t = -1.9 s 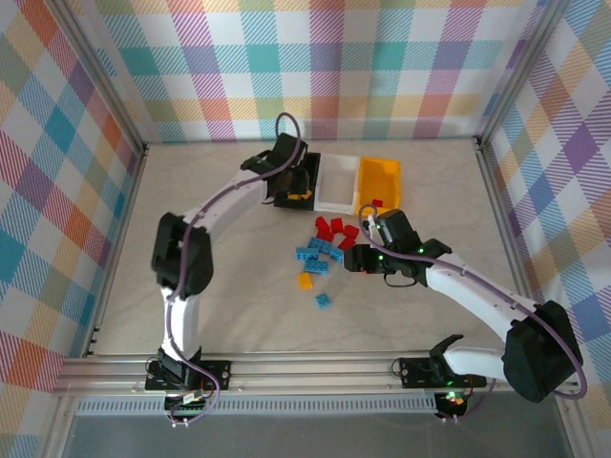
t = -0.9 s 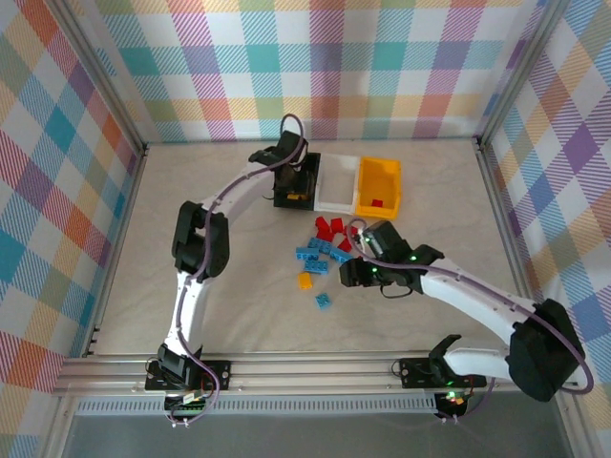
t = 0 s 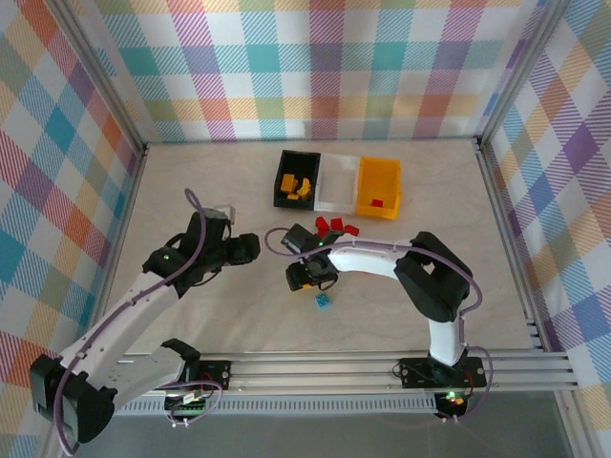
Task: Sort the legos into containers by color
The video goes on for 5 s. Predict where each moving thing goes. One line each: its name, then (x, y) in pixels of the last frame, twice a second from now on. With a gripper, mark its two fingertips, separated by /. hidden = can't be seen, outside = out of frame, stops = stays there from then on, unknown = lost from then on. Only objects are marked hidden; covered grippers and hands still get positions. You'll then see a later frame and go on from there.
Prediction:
yellow lego brick: (305, 281) (305, 282) (304, 283) hidden hidden (299, 185) hidden (299, 180) stops
robot's left gripper: (230, 245)/(253, 242) (225, 250)/(249, 248) (224, 252)/(249, 250) (221, 252)/(246, 249) (221, 253)/(247, 251) (222, 256)/(247, 254) (231, 261)/(256, 258) (278, 287)/(302, 291) (310, 297)/(333, 308) (315, 297)/(330, 304) (316, 296)/(327, 301)
robot's right gripper: (296, 282)/(317, 276) (298, 281)/(314, 275) (299, 280)/(310, 276) (288, 220)/(300, 218) (291, 177)/(302, 176) (287, 174)/(301, 173) (308, 203)/(326, 200) (346, 272)/(366, 269) (358, 259)/(379, 260) stops

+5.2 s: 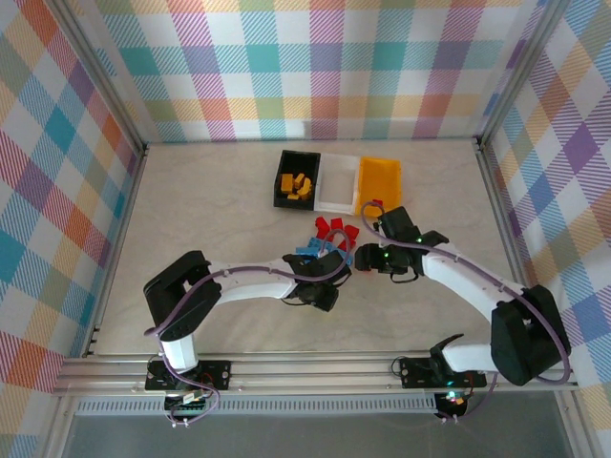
robot's left gripper: (316, 293)/(327, 298) (314, 221)/(326, 224) (337, 182)/(348, 185) (324, 182)/(343, 186) (300, 192)/(323, 195) (257, 229)/(281, 231) (251, 238)/(274, 240) (249, 241)/(273, 242) (246, 243)/(270, 243) (245, 245)/(268, 245) (246, 254)/(269, 254)
robot's right gripper: (360, 262)/(380, 264) (369, 260)/(389, 263) (369, 263)/(389, 264) (360, 270)/(379, 270) (333, 259)/(351, 252) (332, 250)/(346, 244) (333, 255)/(348, 248) (333, 257)/(348, 251) (329, 264)/(345, 256) (337, 266)/(347, 261) (335, 246)/(342, 243)

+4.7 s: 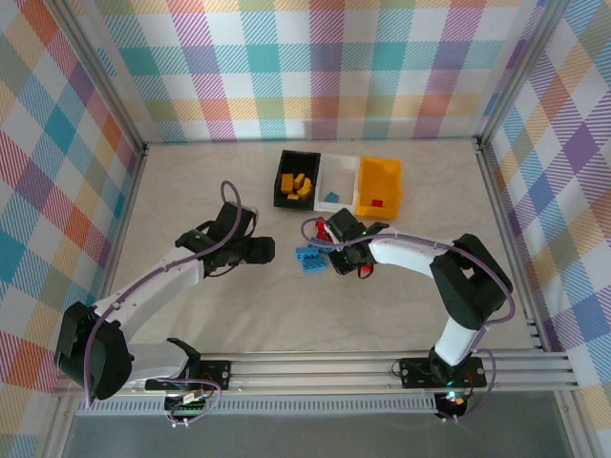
red lego brick: (364, 263) (364, 263) (364, 263) (364, 263) (364, 263) (364, 263) (367, 258) hidden hidden (371, 200) (371, 200)
robot's left gripper: (244, 248)/(268, 248) (248, 260)/(271, 260) (251, 264)/(274, 264) (273, 269)/(296, 271) (290, 266)/(312, 268) (290, 266)/(312, 269) (289, 266)/(312, 269) (294, 262)/(317, 265) (296, 268)/(322, 271) (306, 260)/(329, 262) (314, 265)/(323, 266)
robot's right gripper: (339, 264)/(345, 261) (330, 209)/(337, 207) (326, 190)/(339, 189) (341, 223)/(364, 220) (356, 270)/(379, 266) (353, 266)/(372, 263) (356, 258)/(372, 256) (378, 202)/(394, 204) (366, 188)/(385, 190) (364, 200)/(389, 204) (366, 223)/(390, 227)

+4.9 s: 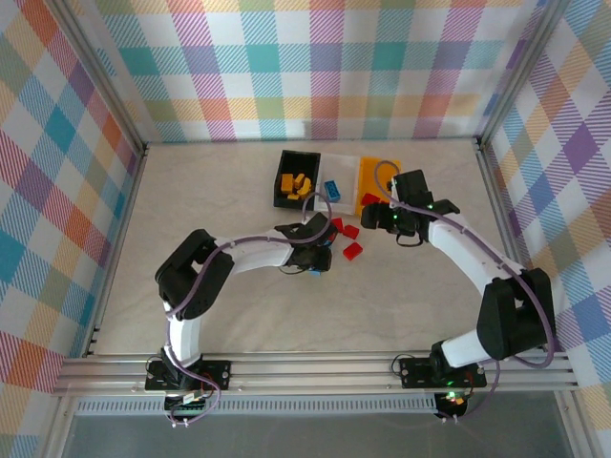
blue lego brick: (315, 265) (306, 261) hidden hidden hidden hidden (343, 197) stops
red lego brick: (352, 251) (352, 251) hidden hidden hidden hidden hidden hidden hidden (384, 191) (384, 191)
robot's left gripper: (314, 262)/(324, 263) (302, 265)/(312, 267) (304, 196)/(313, 197) (329, 183)/(338, 184) (332, 179)/(344, 181) (326, 181)/(349, 183) (291, 200)/(318, 202) (281, 251)/(307, 255) (292, 244)/(318, 250) (296, 244)/(314, 248) (283, 230)/(302, 235)
robot's right gripper: (366, 219)/(390, 223) (351, 248)/(377, 248) (341, 262)/(366, 257) (340, 256)/(363, 250) (342, 254)/(359, 249) (351, 248)/(368, 243) (368, 199)/(386, 199) (364, 186)/(387, 187) (368, 192)/(395, 195) (350, 237)/(377, 237) (344, 240)/(369, 239)

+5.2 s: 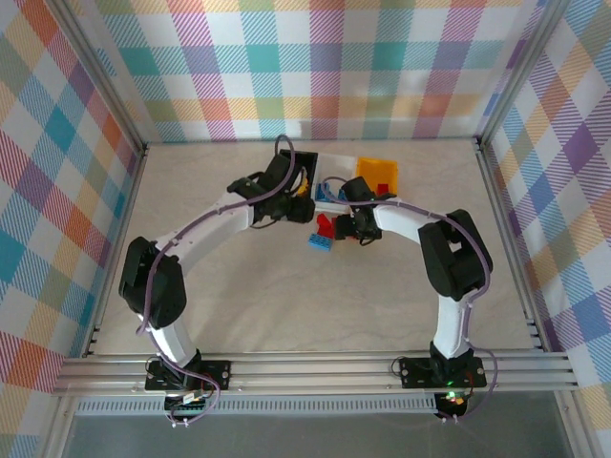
red lego brick: (350, 231) hidden hidden hidden hidden (367, 193) stops
robot's left gripper: (286, 207)/(306, 211) (303, 182)/(322, 185) (318, 178)/(336, 181) (321, 177)/(345, 180) (300, 196)/(329, 200) (294, 241)/(325, 248) (304, 239)/(333, 248) (309, 238)/(327, 244) (304, 190)/(323, 193) (323, 176)/(341, 179) (321, 176)/(347, 181)
robot's right gripper: (342, 233)/(366, 233) (346, 232)/(361, 231) (362, 244)/(376, 243) (381, 199)/(395, 201) (373, 182)/(388, 185) (363, 180)/(386, 183) (366, 206)/(390, 210) (365, 225)/(390, 229) (346, 239)/(369, 242) (344, 248)/(367, 250) (339, 243)/(361, 245)

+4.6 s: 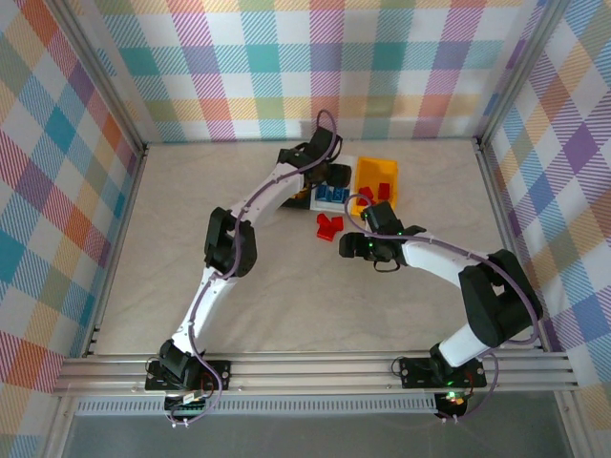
red lego brick: (326, 233) hidden hidden hidden hidden hidden (368, 189) hidden (368, 189) stops
red lego brick: (324, 221) hidden hidden hidden hidden (324, 221) (324, 221) hidden hidden hidden (363, 244)
red lego brick: (337, 223) hidden hidden hidden hidden (337, 223) (337, 223) (337, 223) (345, 225) (365, 236) (374, 244)
robot's left gripper: (323, 173)/(343, 177) (319, 178)/(345, 182) (261, 180)/(296, 185) (243, 213)/(278, 218) (242, 223)/(277, 226) (267, 241)/(300, 247) (296, 238)/(326, 244) (311, 230)/(339, 237) (322, 223)/(348, 231) (359, 244)/(382, 258) (314, 249)/(343, 261)
robot's right gripper: (344, 248)/(367, 251) (332, 239)/(355, 241) (310, 232)/(336, 232) (318, 234)/(341, 235) (324, 238)/(341, 239) (359, 200)/(378, 203) (368, 182)/(388, 186) (368, 193)/(393, 199) (371, 209)/(396, 216) (388, 217)/(413, 228) (379, 239)/(401, 247)

